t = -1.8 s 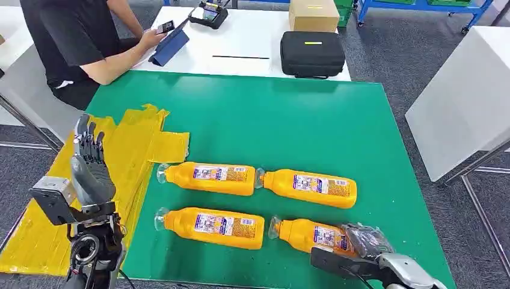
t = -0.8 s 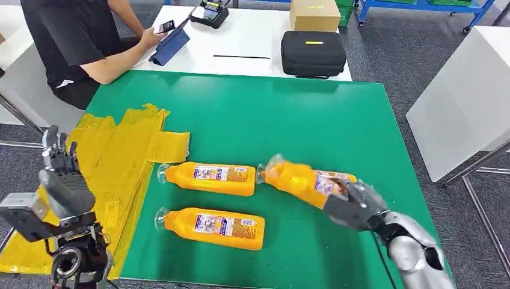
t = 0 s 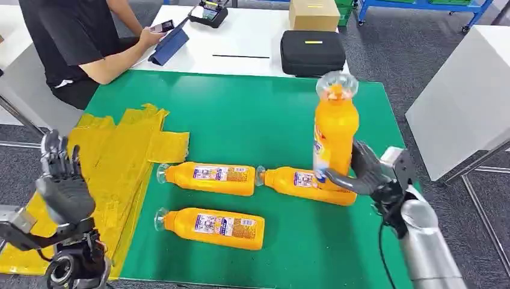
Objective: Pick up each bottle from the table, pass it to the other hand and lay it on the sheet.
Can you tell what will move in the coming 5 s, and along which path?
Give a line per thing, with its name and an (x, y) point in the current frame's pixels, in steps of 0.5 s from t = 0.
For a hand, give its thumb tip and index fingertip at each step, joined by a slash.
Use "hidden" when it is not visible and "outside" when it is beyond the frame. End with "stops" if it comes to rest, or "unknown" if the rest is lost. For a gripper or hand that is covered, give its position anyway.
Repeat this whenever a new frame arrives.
orange detergent bottle: (335, 134) (211, 113) (163, 121) (152, 129) (146, 137) (129, 143) (111, 149) (100, 157) (112, 165) (135, 158) (144, 136)
left robot hand: (77, 146)/(65, 137) (140, 124)/(128, 111) (168, 130)/(145, 106) (172, 129)/(158, 103) (168, 134)/(162, 116) (153, 143)/(143, 119) (139, 151)/(125, 122) (129, 160)/(113, 127) (141, 168)/(127, 138) (151, 169)/(132, 130) (158, 161)/(136, 125)
right robot hand: (324, 172)/(347, 143) (215, 154)/(231, 116) (185, 161)/(192, 122) (175, 163)/(183, 127) (170, 173)/(178, 137) (177, 196)/(178, 159) (184, 218)/(178, 181) (192, 242)/(184, 204) (218, 254)/(210, 217) (226, 255)/(223, 215) (225, 254)/(222, 215)

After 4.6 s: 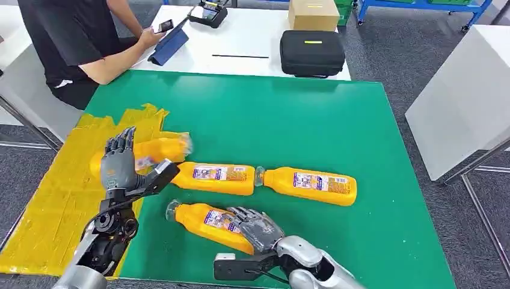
orange detergent bottle: (140, 156) (145, 131) (150, 108) (154, 89) (153, 79) (153, 69) (136, 55) (134, 50) (137, 50) stops
orange detergent bottle: (220, 228) (217, 228) (216, 226) (215, 220) (207, 208) (198, 196) (173, 167) (151, 143) (148, 152) (151, 156) (141, 154)
black smartphone: (162, 27) (162, 28) (159, 25) (155, 20) (155, 28) (155, 37) stops
left robot hand: (153, 169)/(133, 128) (159, 159)/(136, 125) (154, 153)/(137, 130) (141, 156)/(137, 145) (144, 168)/(142, 157) (147, 181)/(147, 169) (168, 176)/(162, 152) (175, 164)/(170, 129) (173, 164)/(167, 134) (175, 167)/(168, 142) (169, 163)/(156, 147)
right robot hand: (227, 255)/(226, 214) (225, 254)/(221, 215) (228, 251)/(222, 213) (234, 246)/(226, 205) (227, 236)/(220, 193) (220, 226)/(215, 181) (198, 200)/(192, 155) (178, 180)/(171, 136) (171, 187)/(167, 148) (172, 194)/(168, 152) (177, 204)/(177, 167)
human hand on the left: (155, 29)/(165, 34) (156, 29)/(164, 35) (156, 25)/(162, 33) (155, 21)/(157, 33) (145, 39)/(152, 55) (135, 56)/(148, 77) (129, 61)/(146, 75) (131, 64)/(151, 69) (133, 62)/(150, 71) (107, 29)/(119, 33) outside

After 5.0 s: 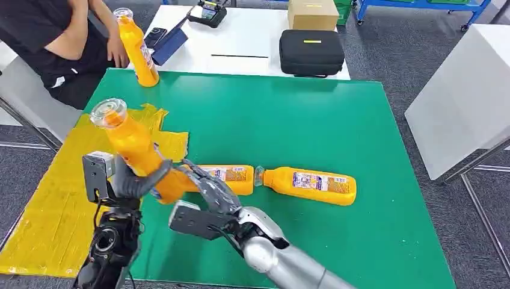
orange detergent bottle: (141, 154) (133, 152) (119, 150) (135, 156) (165, 147) (186, 136) (202, 119) (197, 127) (151, 115) (117, 97) (112, 73)
orange detergent bottle: (207, 179) (207, 179) (207, 179) (207, 179) (207, 179) (207, 179) (207, 179) (208, 179) (211, 187) (214, 195) (215, 190)
left robot hand: (169, 163)/(156, 147) (162, 160)/(144, 146) (140, 160)/(120, 127) (153, 166)/(126, 127) (163, 157)/(136, 122) (164, 147)/(139, 117) (159, 139)/(132, 109) (149, 129)/(123, 97) (141, 125)/(116, 89) (133, 125)/(108, 85) (126, 123)/(114, 95)
right robot hand: (177, 204)/(177, 167) (186, 209)/(192, 162) (208, 199)/(206, 160) (204, 201)/(201, 163) (209, 198)/(213, 159) (204, 192)/(218, 156) (203, 189)/(217, 157) (207, 195)/(218, 165) (220, 202)/(228, 174) (229, 207)/(236, 179) (232, 205)/(239, 178)
human hand on the left: outside outside outside outside outside outside (96, 28)/(104, 30) (143, 88)/(158, 85) (118, 107)/(135, 102) (94, 91)/(99, 103) (103, 79)/(112, 96)
human hand on the right: (109, 59)/(118, 66) outside (49, 46)/(62, 57) (40, 42)/(52, 52) (44, 46)/(56, 55) (49, 49)/(61, 57) (53, 35)/(57, 48) (88, 46)/(92, 54) (103, 56)/(105, 63) (103, 57)/(104, 66) outside

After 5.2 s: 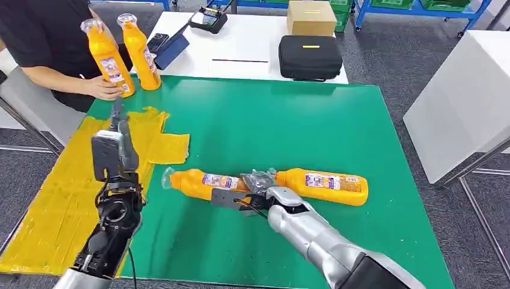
orange detergent bottle: (215, 187) (206, 157) (196, 135) (181, 142) (167, 150) (151, 154) (135, 152) (118, 151) (117, 160) (125, 174) (131, 181)
left robot hand: (124, 122)/(120, 102) (138, 131)/(134, 116) (151, 138)/(146, 127) (160, 142)/(154, 129) (169, 145)/(163, 131) (170, 148)/(161, 131) (157, 147)/(142, 131) (144, 147)/(124, 130) (143, 159)/(124, 138) (149, 179)/(136, 152) (154, 192)/(142, 159)
right robot hand: (233, 203)/(241, 176) (223, 192)/(235, 157) (213, 183)/(228, 144) (201, 185)/(214, 148) (189, 187)/(200, 152) (183, 186)/(193, 152) (185, 181)/(196, 144) (187, 177)/(200, 137) (205, 172)/(215, 130) (233, 166)/(240, 124) (254, 164)/(258, 122)
human hand on the left: (107, 77)/(124, 89) (98, 64)/(111, 74) (92, 53)/(100, 62) outside outside outside outside outside outside outside outside

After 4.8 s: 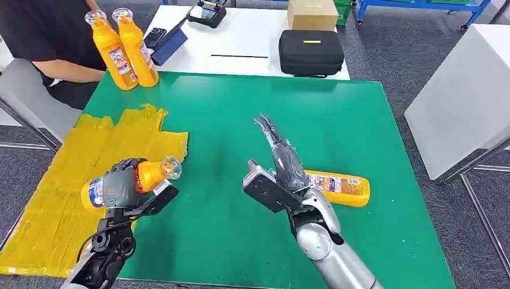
orange detergent bottle: (130, 183) (132, 178) (134, 173) (136, 179) (137, 182) (132, 170) (103, 121) (76, 71) (84, 66) (91, 61) (92, 58)
orange detergent bottle: (321, 187) (321, 187) (321, 187) (321, 187) (321, 187) (321, 187) (321, 186) (319, 184) (317, 180) (315, 176) (274, 166)
left robot hand: (153, 192)/(143, 160) (155, 192)/(140, 158) (156, 192)/(137, 157) (125, 187)/(114, 157) (104, 183)/(97, 154) (101, 178)/(93, 147) (102, 171)/(96, 140) (105, 167)/(101, 138) (108, 163)/(105, 137) (111, 160)/(110, 136) (133, 166)/(135, 143)
right robot hand: (250, 163)/(254, 121) (259, 167)/(265, 125) (269, 171)/(275, 130) (305, 184)/(316, 144) (329, 190)/(346, 156) (333, 190)/(351, 160) (331, 196)/(343, 163) (328, 198)/(336, 167) (325, 194)/(331, 167) (322, 189)/(327, 166) (277, 190)/(289, 163)
human hand on the left: outside outside outside outside (93, 126)/(101, 129) (91, 165)/(106, 156) (79, 133)/(96, 129) (75, 92)/(90, 108) outside outside outside

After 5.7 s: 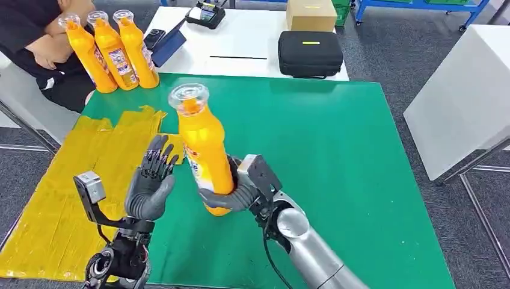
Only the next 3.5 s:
orange detergent bottle: (204, 150) (158, 159) (144, 178) (144, 177) (143, 171) (143, 168) (124, 170) (106, 171)
left robot hand: (171, 177)/(177, 156) (175, 181)/(167, 150) (170, 196)/(163, 162) (171, 196)/(168, 163) (168, 190)/(167, 157) (168, 188)/(167, 154) (142, 192)/(131, 150) (117, 196)/(95, 145)
right robot hand: (200, 193)/(226, 157) (173, 202)/(184, 157) (163, 216)/(167, 170) (163, 215)/(168, 168) (162, 208)/(167, 162) (161, 209)/(167, 159) (193, 196)/(194, 156) (225, 183)/(221, 153)

